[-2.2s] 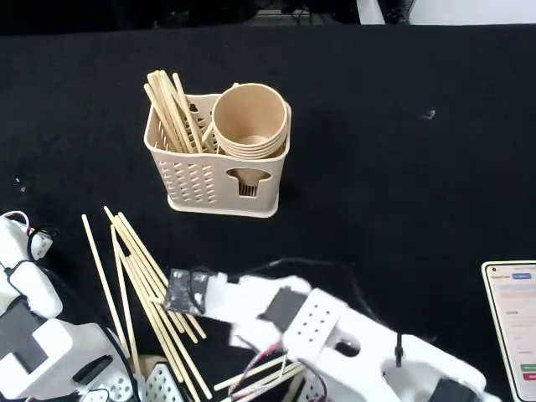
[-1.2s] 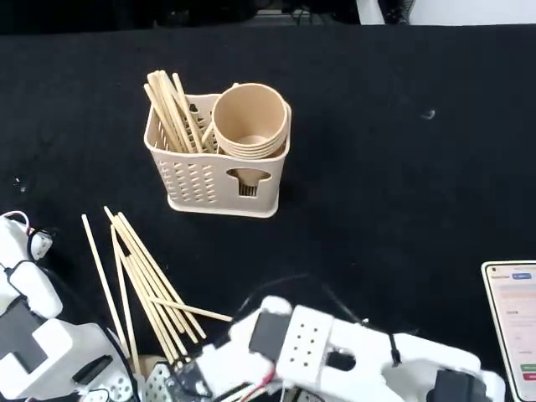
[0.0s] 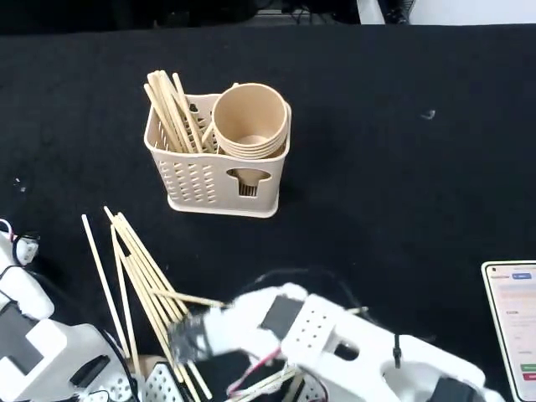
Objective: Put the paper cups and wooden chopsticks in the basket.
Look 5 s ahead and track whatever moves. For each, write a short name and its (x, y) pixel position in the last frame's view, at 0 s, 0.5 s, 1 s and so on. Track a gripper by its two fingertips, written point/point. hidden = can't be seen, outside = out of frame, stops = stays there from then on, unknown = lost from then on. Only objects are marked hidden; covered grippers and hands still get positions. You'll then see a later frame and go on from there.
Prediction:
wooden chopstick: (286, 325) (282, 314) (277, 304) stops
wooden chopstick: (281, 372) (281, 372) (281, 372) (281, 372) (281, 372) (281, 372) hidden (281, 372) (276, 369) (272, 367) (277, 362)
wooden chopstick: (278, 379) (278, 379) (278, 379) (278, 379) (278, 379) (278, 379) hidden hidden (266, 374) stops
right gripper: (266, 345)/(268, 328) (266, 351)/(269, 329) (266, 357)/(270, 329) (263, 371)/(267, 342) (257, 382)/(260, 353) (249, 386)/(251, 358) (247, 397)/(247, 370) (240, 400)/(240, 376) (235, 384)/(237, 359) (238, 366)/(244, 340) (246, 375)/(250, 353)

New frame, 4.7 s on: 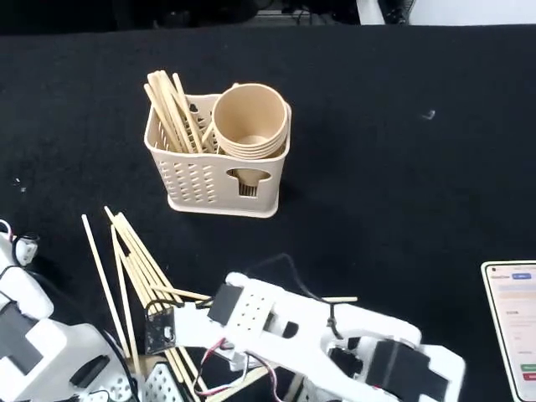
wooden chopstick: (230, 303) (230, 303) (227, 301) (224, 299) (223, 298) stops
wooden chopstick: (276, 301) (276, 301) (274, 296) (271, 287) (270, 281) stops
wooden chopstick: (272, 367) (280, 358) (271, 346) (273, 338) (274, 332) (273, 332) (271, 332) (269, 328) (267, 324) (266, 323) (266, 320)
wooden chopstick: (266, 374) (266, 374) (265, 367) (265, 367) (264, 367) (263, 367) (261, 367) (259, 366) (257, 365) (258, 347) (259, 328)
wooden chopstick: (169, 327) (169, 327) (169, 327) (168, 323) (167, 321) (167, 321) (167, 321) (167, 321) (167, 321) (164, 312) (162, 303)
right gripper: (241, 362)/(248, 335) (250, 384)/(251, 364) (240, 379)/(241, 369) (252, 358)/(254, 343) (259, 351)/(262, 332) (257, 365)/(260, 341) (254, 377)/(258, 348) (249, 376)/(252, 352) (244, 375)/(246, 355) (251, 355)/(253, 340) (260, 336)/(262, 323)

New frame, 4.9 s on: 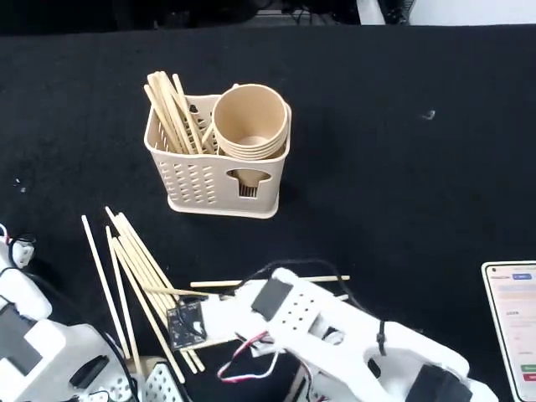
wooden chopstick: (223, 296) (220, 287) stops
wooden chopstick: (265, 323) (272, 305) (270, 307) (270, 307) (270, 307) (270, 307) (270, 307) (270, 307) (270, 307) (271, 317) (273, 325)
wooden chopstick: (162, 276) (159, 267) stops
right gripper: (260, 335)/(261, 325) (260, 342)/(263, 317) (260, 340)/(263, 315) (260, 335)/(265, 306) (260, 338)/(265, 307) (260, 341)/(265, 309) (260, 343)/(265, 310) (255, 347)/(260, 314) (250, 343)/(254, 313) (249, 337)/(252, 318) (249, 332)/(251, 322)

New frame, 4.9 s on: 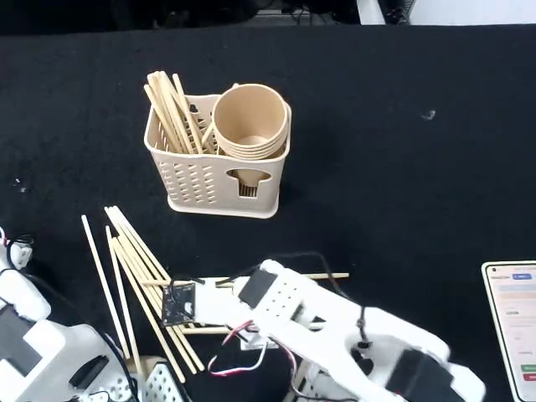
wooden chopstick: (272, 325) (275, 326) (276, 327) (275, 327) (272, 323) (268, 317) (226, 224) (191, 131) (183, 107) (185, 121) (185, 121)
wooden chopstick: (255, 328) (255, 327) (255, 327) (255, 327) (252, 323) (250, 318) (215, 216) (186, 119) (184, 99) (192, 116) (192, 116)
right gripper: (248, 332)/(250, 322) (253, 332)/(255, 322) (256, 332)/(257, 322) (256, 332)/(258, 322) (252, 328)/(254, 318) (247, 322)/(250, 313) (204, 213)/(214, 203) (170, 113)/(186, 103) (182, 117)/(206, 99) (218, 217)/(243, 188) (237, 300)/(245, 275)

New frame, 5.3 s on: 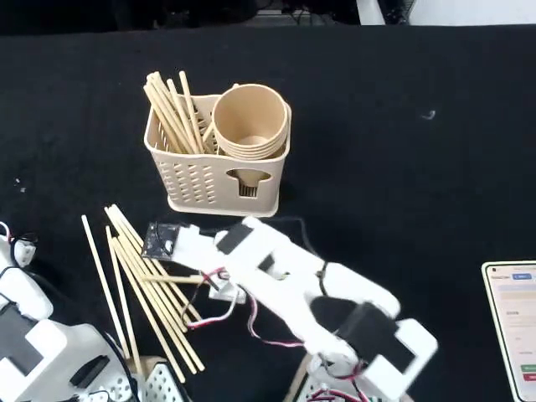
wooden chopstick: (220, 281) (214, 245) (208, 209) (195, 115) (164, 96) (174, 116) stops
wooden chopstick: (270, 277) hidden hidden (210, 197) (189, 186) (277, 234) (275, 246) (272, 263) (269, 280) (244, 253) (204, 195)
right gripper: (226, 287)/(230, 273) (209, 249)/(214, 236) (193, 211)/(198, 199) (188, 104)/(205, 93) (153, 71)/(169, 64) (152, 101)/(183, 74) (230, 234)/(255, 209) (235, 257)/(251, 238) (239, 279)/(246, 267) (218, 250)/(222, 240) (178, 187)/(186, 176)

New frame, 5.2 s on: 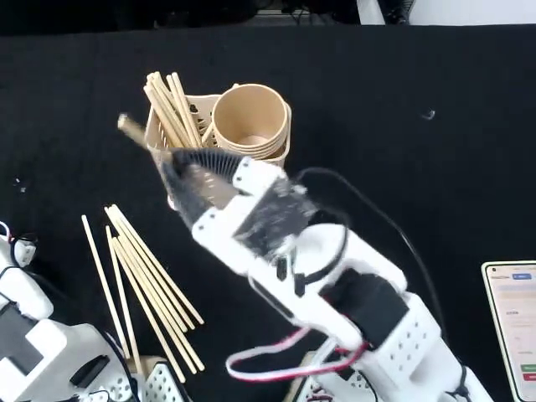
wooden chopstick: (188, 172) (175, 143) (167, 126) stops
wooden chopstick: (157, 264) (157, 264) (157, 264) (157, 264) (157, 264) (159, 263) (172, 264) (201, 270) (209, 270) stops
wooden chopstick: (149, 269) (149, 269) (149, 269) (149, 269) (149, 269) (152, 268) (170, 272) (204, 288) (211, 287) (210, 278) (218, 276)
wooden chopstick: (148, 271) (148, 271) (148, 271) (148, 271) (148, 271) (152, 270) (170, 273) (202, 287) (211, 284) (211, 275) (218, 273)
wooden chopstick: (162, 303) (162, 303) (162, 303) (162, 303) (163, 303) (172, 300) (193, 299) (224, 304) (238, 307) stops
right gripper: (162, 162)/(172, 150) (169, 120)/(199, 98) (178, 175)/(211, 144) (175, 296)/(194, 265) (160, 299)/(177, 274) (166, 295)/(179, 278) (186, 297)/(195, 281) (215, 303)/(224, 279) (215, 294)/(223, 272) (207, 281)/(212, 266) (211, 277)/(215, 265)

